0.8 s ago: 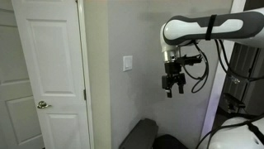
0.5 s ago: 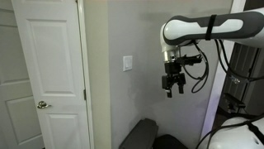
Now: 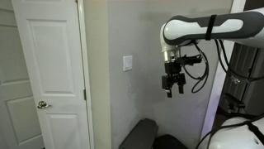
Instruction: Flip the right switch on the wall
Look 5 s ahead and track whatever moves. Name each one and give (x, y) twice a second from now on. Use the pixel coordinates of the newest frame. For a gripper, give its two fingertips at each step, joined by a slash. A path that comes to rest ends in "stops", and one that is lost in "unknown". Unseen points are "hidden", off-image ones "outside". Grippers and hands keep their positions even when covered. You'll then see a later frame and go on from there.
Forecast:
black two-finger gripper: (170, 96)/(181, 92) (157, 92)/(169, 89) (146, 86)/(157, 85) (140, 79)/(147, 79) (136, 73)/(139, 74) (134, 70)/(135, 70) (133, 65)/(134, 66) (130, 62)/(131, 62) (130, 61)/(131, 61) (132, 64)/(134, 64) (134, 66)/(137, 67)

